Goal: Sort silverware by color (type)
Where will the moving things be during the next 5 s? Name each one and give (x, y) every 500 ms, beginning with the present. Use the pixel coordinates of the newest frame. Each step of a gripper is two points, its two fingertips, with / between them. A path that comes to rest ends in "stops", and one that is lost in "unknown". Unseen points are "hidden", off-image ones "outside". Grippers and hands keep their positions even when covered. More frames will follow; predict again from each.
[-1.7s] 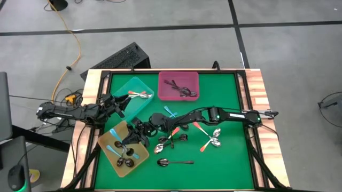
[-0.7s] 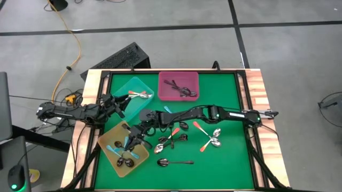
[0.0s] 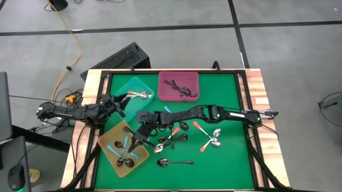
blue-handled spoon: (135, 144) (133, 141) (131, 138) (131, 141) (131, 143) stops
robot's left gripper: (127, 94)/(130, 97) (120, 86)/(122, 90) (117, 84)/(120, 89) stops
robot's right gripper: (129, 153)/(129, 153) (127, 149)/(127, 149) (124, 144)/(124, 144) (125, 148)/(125, 148) (130, 144)/(130, 144) (131, 144)/(131, 144) (130, 143)/(128, 144) (129, 141)/(126, 140) (128, 131)/(125, 129) (154, 117)/(153, 112) (182, 121)/(183, 117)

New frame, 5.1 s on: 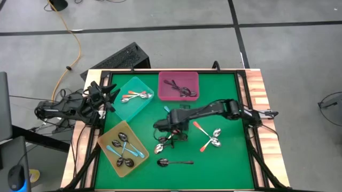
orange-handled silver spoon: (211, 140) hidden hidden hidden hidden hidden hidden hidden hidden (203, 142) (203, 143)
robot's right gripper: (187, 124)/(187, 119) (208, 138)/(208, 134) (208, 148)/(206, 143) (208, 148)/(206, 142) (202, 144)/(202, 144) (195, 143)/(195, 143) (188, 140)/(188, 140) (202, 141)/(202, 140) (200, 152)/(200, 145) (201, 153)/(201, 147) (203, 144)/(204, 137)

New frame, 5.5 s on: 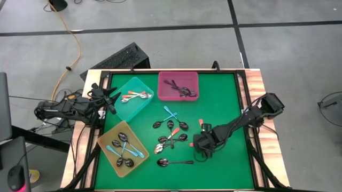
orange-handled silver spoon: (204, 143) (202, 141) (197, 138) (180, 130) (165, 122) (154, 111) (143, 101) (136, 95) stops
robot's right gripper: (201, 145)/(202, 139) (202, 143)/(202, 142) (197, 141)/(197, 140) (186, 138)/(186, 138) (153, 111)/(153, 111) (137, 90)/(137, 90) (129, 89)/(130, 89) (133, 94)/(133, 93) (135, 93)/(135, 93) stops

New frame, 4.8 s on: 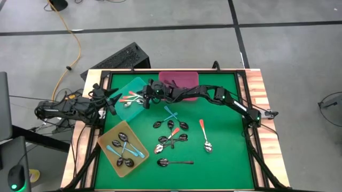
robot's right gripper: (136, 93)/(136, 93) (135, 93)/(136, 89) (142, 83)/(143, 79) (177, 85)/(179, 82) (203, 107)/(206, 103) (202, 127)/(205, 124) (183, 136)/(184, 133) (177, 131)/(179, 127) (176, 127)/(178, 124) (178, 128)/(180, 124) (175, 127)/(177, 123)

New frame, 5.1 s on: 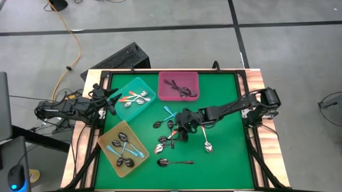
black spoon: (172, 134) (172, 134) (172, 134) (172, 134) (172, 134) (172, 134) (175, 133) (178, 131) (178, 128) (176, 126) (176, 126)
black spoon: (172, 139) (172, 139) (172, 139) (172, 139) (172, 139) (172, 139) (172, 138) (176, 135) stops
black spoon: (175, 141) (175, 141) (175, 141) (175, 141) (175, 141) (175, 141) (175, 140) (179, 137) (182, 135) stops
robot's right gripper: (173, 130)/(174, 125) (173, 141)/(173, 132) (169, 132)/(173, 125) (168, 131)/(172, 125) (168, 130)/(172, 124) (169, 132)/(174, 126) (172, 128)/(176, 125) (174, 126)/(175, 126) (175, 121)/(175, 121) (169, 117)/(169, 117) (168, 117)/(168, 117)

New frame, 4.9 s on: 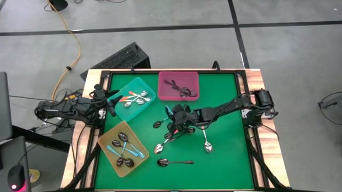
black spoon: (176, 126) (175, 124) (175, 124) (174, 108) (174, 92) (174, 90) (174, 88) stops
robot's right gripper: (168, 117)/(168, 117) (167, 115)/(167, 115) (167, 115)/(167, 115) (159, 103)/(159, 102) (167, 86)/(168, 85) (170, 90)/(170, 90) (171, 87)/(171, 86) (173, 87)/(173, 87) (173, 89)/(173, 87) (173, 88)/(174, 84) (178, 78)/(180, 74)

